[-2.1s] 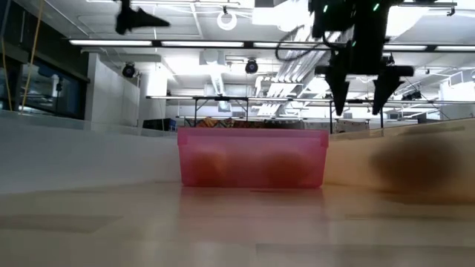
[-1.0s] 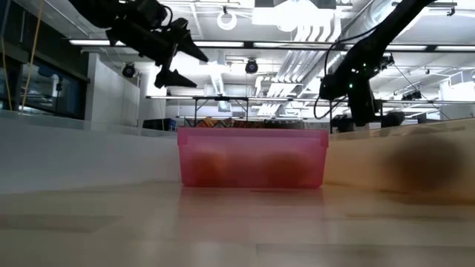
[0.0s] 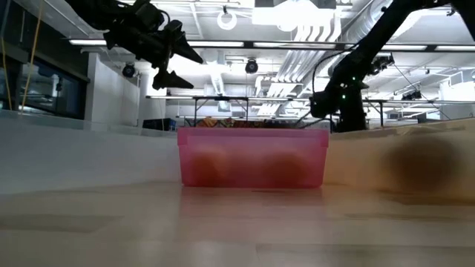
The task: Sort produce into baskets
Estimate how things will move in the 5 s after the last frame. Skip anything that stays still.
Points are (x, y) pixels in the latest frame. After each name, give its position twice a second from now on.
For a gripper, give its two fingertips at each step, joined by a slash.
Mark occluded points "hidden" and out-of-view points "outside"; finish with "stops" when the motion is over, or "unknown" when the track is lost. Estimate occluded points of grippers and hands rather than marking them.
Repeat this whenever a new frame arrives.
red bell pepper: hidden hidden hidden hidden hidden hidden (326, 97) (337, 91) (396, 77) (445, 75) (459, 86)
robot's left gripper: (194, 87)/(203, 64) (196, 85)/(205, 60) (196, 84)/(206, 59) (198, 81)/(207, 56) (198, 81)/(207, 56) (198, 80)/(208, 55) (206, 60)/(212, 33) (216, 48)/(220, 15) (223, 3)/outside outside outside
robot's right gripper: (348, 171)/(375, 167) (339, 163)/(366, 159) (348, 148)/(374, 145) (345, 156)/(370, 155) (340, 165)/(363, 163) (343, 164)/(360, 163) (319, 111)/(334, 116) (316, 90)/(327, 100) (373, 81)/(392, 92) (446, 81)/(474, 88) (465, 90)/outside

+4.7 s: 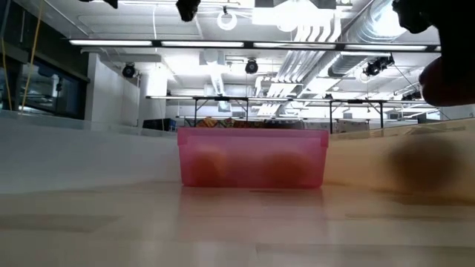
red bell pepper: (454, 79) (462, 91) (469, 103) (469, 137) (461, 165) stops
round reddish fruit: hidden hidden hidden hidden hidden hidden hidden hidden hidden (217, 61) (338, 50)
robot's left gripper: outside outside outside outside (203, 40)/(217, 8) (106, 122)/(128, 124) (96, 144)/(118, 151) (93, 156)/(112, 165) (140, 107)/(158, 101) (225, 77)/(242, 48) (343, 61)/(369, 27)
robot's right gripper: (455, 83)/outside (471, 92)/outside outside outside (474, 91)/outside (422, 87)/(464, 98) (396, 83)/(439, 99) (389, 78)/(433, 98) (375, 81)/(422, 99) outside/(346, 20) outside/(346, 11)

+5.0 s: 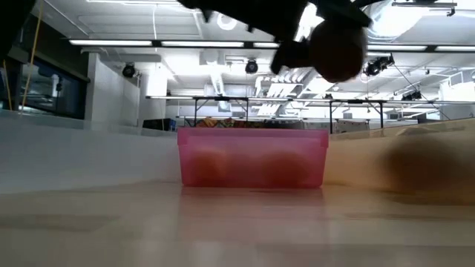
round reddish fruit: (338, 50) (344, 67) (381, 145) (457, 160) stops
dark round fruit: hidden hidden hidden hidden hidden hidden hidden hidden (174, 11) (312, 41) (353, 54)
robot's left gripper: (343, 61)/(369, 27) (348, 75)/(376, 51) (341, 81)/(370, 49) (222, 62)/(219, 23) outside outside outside outside (141, 8)/outside (330, 49)/(347, 31) (353, 63)/(375, 48)
robot's right gripper: outside/(346, 11) outside/(346, 10) outside/(346, 10) outside/(346, 11) outside/(344, 11) outside/(346, 12) outside/(346, 12) outside/(347, 14) outside/(346, 12) outside/(341, 6) outside/(339, 3)

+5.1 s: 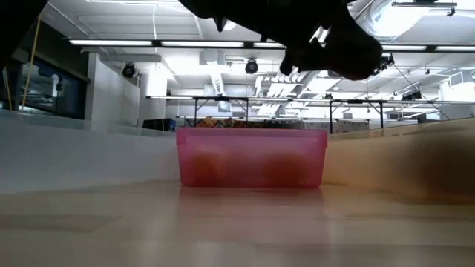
round reddish fruit: (454, 162) (444, 163) stops
dark round fruit: (354, 56) (347, 163) (354, 166) (351, 167) stops
pale garlic bulb: hidden hidden hidden hidden hidden hidden (30, 8) hidden (105, 173) stops
robot's left gripper: (354, 64)/(376, 46) (308, 68)/(330, 47) (101, 66)/(49, 28) outside outside outside outside (95, 81)/(90, 75) (10, 36)/outside outside outside
robot's right gripper: outside/(339, 3) outside/(340, 2) outside/(343, 6) outside/(348, 10) outside/(348, 10) outside/(348, 10) outside/(348, 10) outside/(348, 10) outside/(350, 12) (335, 2)/(359, 20) (336, 3)/(360, 21)

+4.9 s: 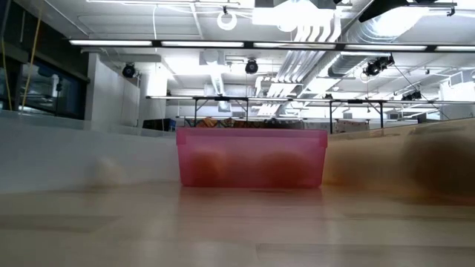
robot's left gripper: outside outside outside (104, 94)/(102, 89) (120, 108)/(136, 108) (107, 150)/(130, 149) (84, 162)/(109, 162) (88, 169)/(112, 169) (129, 145)/(131, 145) (103, 105)/(106, 99) (98, 111)/(103, 96)
robot's right gripper: (336, 3)/(360, 21) (336, 3)/(360, 21) (336, 3)/(360, 21) (336, 4)/(361, 23) (341, 9)/(364, 25) (337, 15)/(362, 30) (330, 25)/(358, 39) (327, 22)/(355, 39) (324, 19)/(352, 38) (323, 19)/(352, 37) (311, 3)/(341, 29)

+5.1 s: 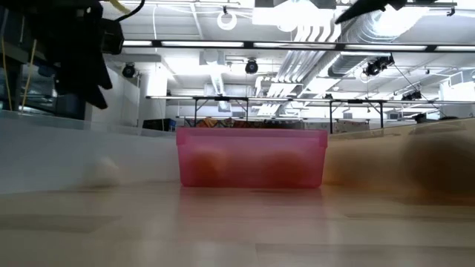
tan ginger root: hidden hidden hidden hidden hidden hidden (353, 130) (237, 79) (163, 76) (97, 123) (31, 171)
robot's left gripper: (105, 109)/(109, 92) (153, 86)/(161, 66) (177, 70)/(188, 52) (202, 95)/(211, 82) (205, 90)/(212, 78) (204, 91)/(212, 78) (209, 28)/(210, 11) (203, 29)/(205, 12) (199, 24)/(200, 6) (199, 24)/(200, 6) (175, 76)/(186, 68)
robot's right gripper: outside/(335, 24) (329, 69)/(363, 75) (350, 139)/(386, 143) (395, 149)/(440, 142) (404, 171)/(446, 159) (413, 179)/(438, 172) (350, 136)/(358, 137) (232, 77)/(236, 85) (164, 68)/(166, 83) (158, 63)/(160, 87) (228, 89)/(233, 102)

